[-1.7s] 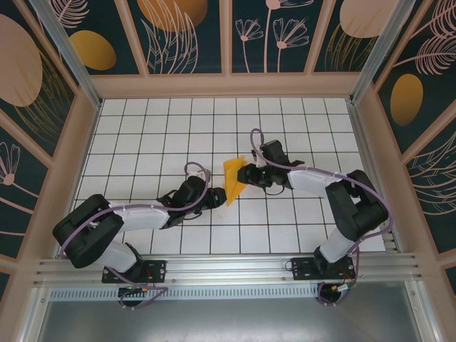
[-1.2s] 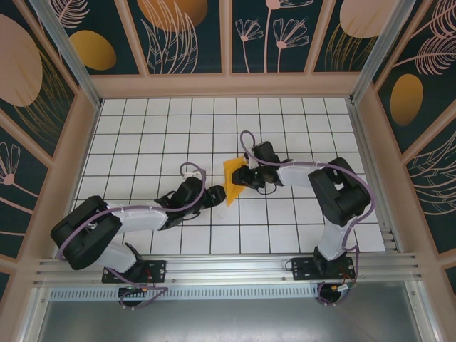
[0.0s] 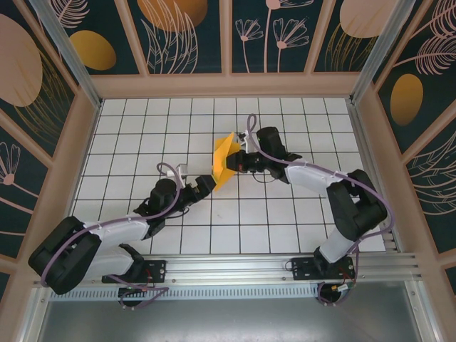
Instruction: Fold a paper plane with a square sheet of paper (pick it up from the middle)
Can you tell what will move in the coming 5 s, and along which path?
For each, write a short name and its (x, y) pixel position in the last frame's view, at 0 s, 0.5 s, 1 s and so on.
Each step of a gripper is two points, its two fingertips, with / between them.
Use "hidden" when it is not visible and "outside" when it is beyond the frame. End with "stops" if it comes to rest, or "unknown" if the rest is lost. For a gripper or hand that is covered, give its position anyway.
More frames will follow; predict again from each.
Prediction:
orange folded paper: (224, 160) (223, 159) (222, 158) (213, 158) (188, 164) (194, 171) (201, 172) (200, 173) (200, 174) (206, 179) (217, 189)
robot's left gripper: (205, 188)/(216, 180) (215, 176)/(219, 173) (218, 173)/(218, 173) (209, 167)/(210, 167) (183, 178)/(185, 178) (192, 184)/(199, 185) (197, 183)/(214, 183) (170, 183)/(190, 175) (161, 191)/(179, 179) (165, 191)/(183, 180) (181, 193)/(195, 185)
robot's right gripper: (223, 164)/(223, 164) (221, 165)/(221, 165) (223, 163)/(223, 163) (240, 157)/(252, 160) (252, 163)/(267, 167) (255, 164)/(270, 169) (253, 166)/(268, 170) (210, 177)/(219, 177) (193, 180)/(199, 180) (202, 183)/(207, 183) (219, 198)/(223, 197)

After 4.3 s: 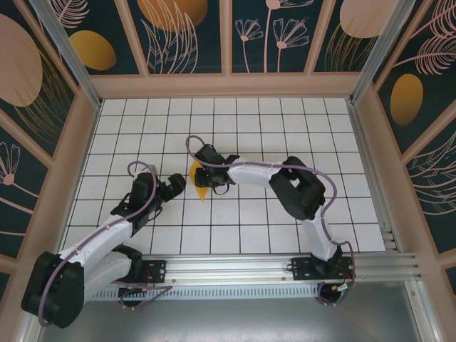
orange folded paper: (201, 175) (213, 185) (218, 189) (219, 187) (221, 187) (222, 187) (220, 182) (215, 177) (213, 177) stops
robot's left gripper: (163, 191)/(181, 179) (174, 191)/(190, 181) (193, 199)/(206, 192) (201, 200)/(214, 193) (208, 197)/(220, 190) (212, 195)/(219, 191) (214, 188)/(214, 188) (206, 180)/(206, 179) stops
robot's right gripper: (199, 181)/(205, 181) (214, 194)/(219, 193) (221, 197)/(224, 196) (225, 195)/(226, 195) (225, 195)/(227, 195) (227, 194)/(228, 195) (232, 184)/(239, 184) (223, 187)/(230, 184) (217, 194)/(223, 189) stops

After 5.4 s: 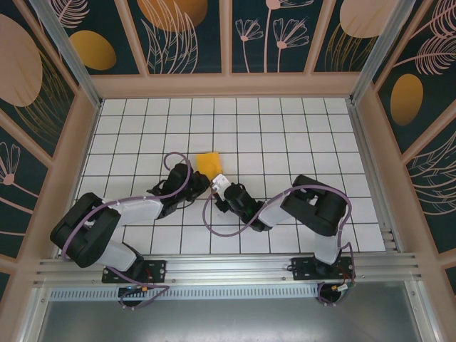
orange folded paper: (212, 173) (204, 180) (201, 187) (201, 190) (202, 190) (203, 189) stops
robot's left gripper: (208, 181)/(208, 181) (199, 179)/(207, 172) (192, 182)/(202, 176) (198, 186)/(206, 182) (201, 187)/(209, 184) (204, 191)/(210, 188) (205, 190)/(211, 188) stops
robot's right gripper: (216, 188)/(218, 187) (217, 189)/(218, 189) (214, 195)/(215, 195) (212, 201)/(212, 200) (213, 199)/(213, 199) (210, 198)/(211, 198) (211, 199)/(211, 199) (210, 199)/(211, 199) (211, 199)/(213, 199) (212, 199)/(215, 198) (215, 198)/(215, 197)

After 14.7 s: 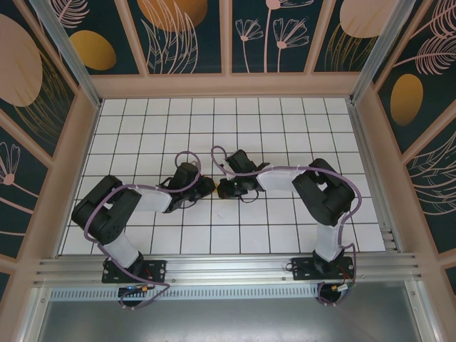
robot's right gripper: (220, 194)/(220, 194) (229, 195)/(230, 195) (218, 191)/(218, 191) (218, 192)/(218, 192) (224, 189)/(224, 189) (230, 191)/(231, 191) (221, 202)/(222, 202) (222, 197)/(226, 196) (216, 195)/(218, 194) stops

